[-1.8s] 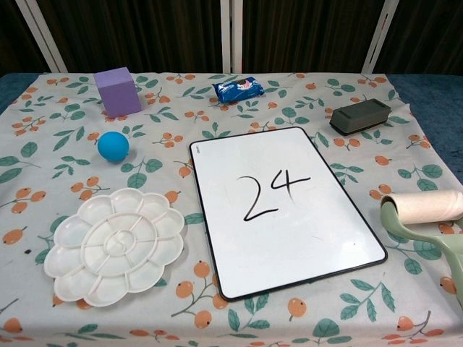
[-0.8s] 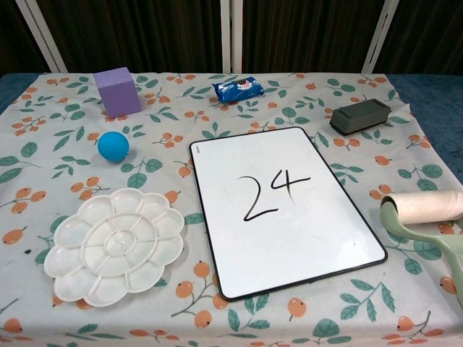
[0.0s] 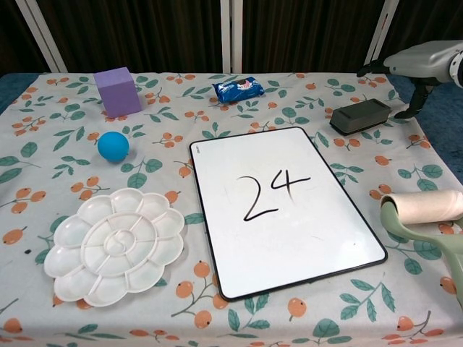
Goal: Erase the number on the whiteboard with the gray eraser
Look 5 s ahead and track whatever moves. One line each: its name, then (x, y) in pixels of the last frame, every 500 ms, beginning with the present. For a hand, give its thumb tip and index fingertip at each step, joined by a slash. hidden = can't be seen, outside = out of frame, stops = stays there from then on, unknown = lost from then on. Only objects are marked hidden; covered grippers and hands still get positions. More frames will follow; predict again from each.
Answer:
gray eraser: (360, 117) (360, 117) (360, 117) (360, 118) (361, 116) (360, 106) (328, 124) (311, 178) (287, 210) (260, 204) (244, 172)
robot hand: (395, 116)/(357, 75) (360, 128)/(336, 93) (360, 128)/(341, 102) (359, 129)/(340, 107) (359, 128)/(340, 108) (355, 118)/(338, 96) (329, 139)/(304, 115) (318, 194)/(285, 173) (297, 226)/(261, 207) (268, 218)/(235, 200) (249, 186)/(221, 166)

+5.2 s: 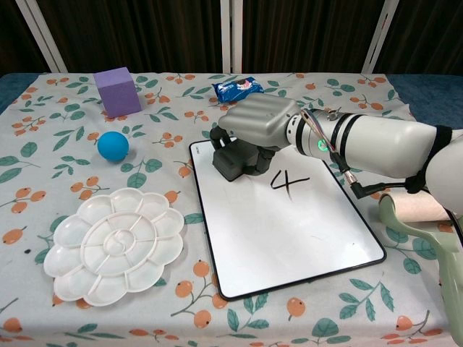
gray eraser: (239, 157) (286, 179) (325, 197) (298, 181) (269, 160) (297, 177) (327, 180) (313, 153) (327, 91) (383, 124) (383, 134)
robot hand: (244, 170)/(218, 150) (291, 192)/(260, 173) (331, 213)/(298, 193) (301, 195)/(273, 175) (271, 173)/(247, 152) (300, 192)/(272, 171) (330, 195)/(300, 174) (314, 168)/(290, 145) (321, 106)/(305, 77) (378, 137)/(361, 113) (384, 146)/(354, 109)

